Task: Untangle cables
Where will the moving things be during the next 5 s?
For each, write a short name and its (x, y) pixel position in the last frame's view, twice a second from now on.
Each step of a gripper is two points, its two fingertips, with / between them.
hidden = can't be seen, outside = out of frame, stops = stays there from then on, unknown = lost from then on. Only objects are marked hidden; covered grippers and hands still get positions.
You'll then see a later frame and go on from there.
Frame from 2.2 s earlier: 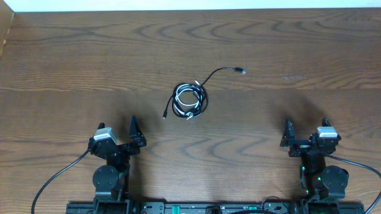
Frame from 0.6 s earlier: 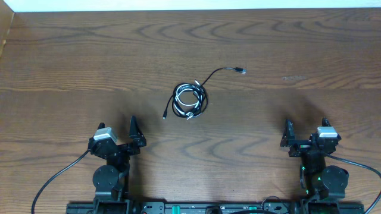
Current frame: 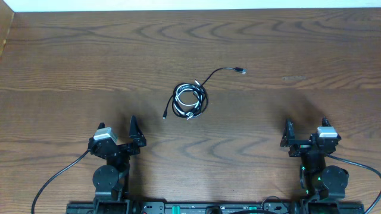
black cable: (195, 96) (195, 96) (195, 96) (195, 96) (195, 96) (195, 96) (195, 96) (195, 96) (195, 96) (200, 96) (213, 98)
white cable: (189, 99) (189, 99) (189, 99) (189, 99) (189, 99) (189, 99) (189, 99) (189, 99) (188, 99) (194, 101) (213, 105)
robot's left gripper: (104, 124)/(133, 118) (104, 124)/(133, 118) (104, 124)/(133, 118) (104, 124)/(133, 118) (103, 125)/(133, 118) (102, 94)/(135, 89) (137, 67)/(170, 67) (181, 84)/(204, 83) (191, 102)/(201, 100) (200, 100)/(201, 100) (213, 78)/(214, 78)
robot's right gripper: (287, 119)/(321, 118) (287, 119)/(321, 118) (287, 119)/(321, 118) (287, 119)/(321, 118) (275, 124)/(307, 117) (279, 119)/(313, 111) (284, 84)/(318, 78) (278, 86)/(302, 82) (278, 88)/(297, 86) (277, 86)/(293, 85) (264, 72)/(271, 72)

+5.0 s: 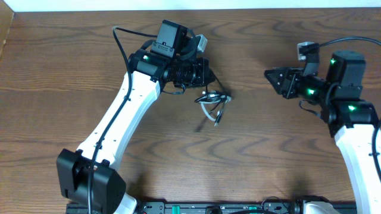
black cable: (213, 98) (207, 91) (207, 89) (207, 86) (206, 86) (203, 88) (206, 90) (219, 96) (240, 105) (247, 109) (242, 107)
white cable: (213, 105) (203, 96) (205, 94) (207, 93) (208, 93) (207, 96) (212, 99) (228, 100) (253, 106) (262, 112) (255, 110)
robot's left gripper: (213, 78)/(214, 78) (211, 68)/(212, 68) (212, 62)/(213, 62) (213, 56)/(214, 55) (217, 62)/(218, 62) (218, 63)/(219, 63) (210, 53)/(211, 53) (153, 50)/(154, 49) (158, 82)/(172, 78) (198, 78)/(216, 77) (236, 101)/(248, 101)
robot's right gripper: (264, 72)/(271, 72) (238, 84)/(243, 84) (230, 86)/(239, 90) (225, 82)/(235, 88) (217, 77)/(227, 86) (214, 78)/(219, 84) (216, 93)/(216, 93) (249, 99)/(249, 99) (268, 78)/(268, 78) (264, 82)/(264, 82) (264, 83)/(264, 83)

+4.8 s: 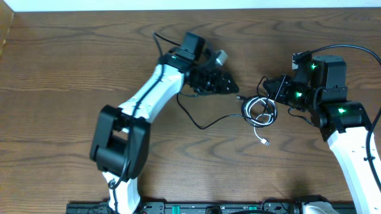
black cable: (245, 109) (237, 103) (229, 97) (221, 90) (219, 88) (218, 85) (215, 85) (211, 87) (210, 86) (208, 82) (215, 75)
white cable: (260, 112) (248, 106) (236, 99) (224, 93) (223, 89) (221, 85) (219, 84) (214, 84) (212, 82) (214, 77) (219, 76)
robot's left gripper: (224, 91)/(239, 91) (248, 107)/(249, 107) (225, 98)/(226, 98) (217, 83)/(218, 83) (216, 71)/(217, 71) (215, 71)/(216, 71) (215, 69)/(216, 69) (216, 69)/(217, 69) (219, 68)/(220, 68) (210, 62)/(210, 62) (214, 66)/(215, 67)
robot's right gripper: (264, 83)/(264, 83) (264, 83)/(264, 83) (307, 78)/(307, 78) (316, 84)/(322, 90) (288, 55)/(296, 56) (246, 56)/(251, 59) (220, 57)/(225, 63) (215, 60)/(219, 65) (212, 61)/(215, 65) (215, 65)/(215, 65) (255, 68)/(255, 68)

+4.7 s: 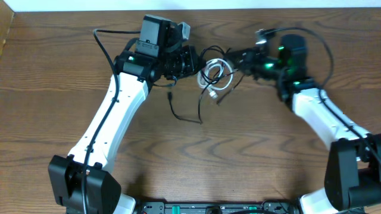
black cable: (208, 81) (220, 72) (232, 62) (222, 59) (209, 66) (200, 72) (199, 74) (199, 76) (198, 75) (200, 73) (214, 91)
white cable: (215, 75) (222, 77) (230, 78) (222, 71) (210, 73) (201, 77) (196, 75) (192, 73) (194, 73) (193, 71) (235, 85)
robot's left gripper: (205, 65)/(205, 65) (222, 58)/(222, 59) (222, 32)/(223, 32) (216, 38)/(216, 37) (214, 35)/(214, 35) (206, 38)/(207, 37) (206, 39)/(206, 38) (205, 39)/(205, 38) (200, 36)/(200, 35) (201, 36)/(201, 35) (181, 41)/(181, 40)
robot's right gripper: (232, 54)/(232, 54) (255, 80)/(255, 80) (253, 96)/(253, 96) (251, 102)/(261, 105) (236, 75)/(251, 76) (208, 72)/(219, 75) (200, 66)/(209, 71) (199, 67)/(206, 70) (203, 74)/(207, 73) (198, 77)/(198, 77) (256, 90)/(256, 90)

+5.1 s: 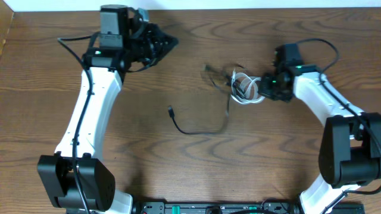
black cable: (218, 95) (219, 97) (222, 101) (226, 108) (227, 109) (228, 110) (219, 103) (208, 102) (216, 115) stops
white cable: (245, 89) (252, 81) (257, 76) (259, 81) (261, 83) (263, 83) (255, 82) (251, 92) (260, 109) stops
robot's left gripper: (174, 43)/(175, 42) (171, 51)/(172, 50) (205, 65)/(214, 65) (228, 80)/(238, 82) (243, 90)/(249, 94) (249, 96)/(249, 97) (234, 94)/(235, 94) (208, 60)/(209, 60) (189, 53)/(190, 54) (227, 85)/(239, 90) (242, 113)/(253, 115)
robot's right gripper: (267, 93)/(267, 93) (273, 94)/(273, 94) (262, 71)/(262, 71) (260, 73)/(260, 73) (260, 75)/(260, 75) (260, 73)/(260, 73) (271, 80)/(271, 80) (293, 90)/(293, 90) (292, 92)/(292, 92) stops

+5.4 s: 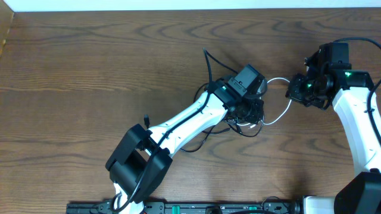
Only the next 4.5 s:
black cable: (219, 115) (219, 115) (211, 107) (193, 97) (169, 97) (169, 92) (171, 90) stops
white cable: (259, 108) (259, 109) (254, 97) (235, 71) (179, 76) (176, 73) (184, 67) (191, 62) stops
robot's left gripper: (251, 115)/(262, 118) (258, 123)/(268, 126) (245, 115)/(245, 116) (182, 57)/(183, 57) (147, 54)/(148, 54) (178, 54)/(178, 54) (193, 21)/(193, 21) (193, 19)/(193, 18) stops
robot's right gripper: (289, 93)/(289, 93) (289, 94)/(289, 94) (291, 94)/(291, 94) (284, 70)/(284, 70) (337, 73)/(337, 73) (267, 56)/(281, 55) (217, 61)/(226, 56) (201, 68)/(208, 61) (187, 74)/(192, 66) (214, 60)/(217, 53)

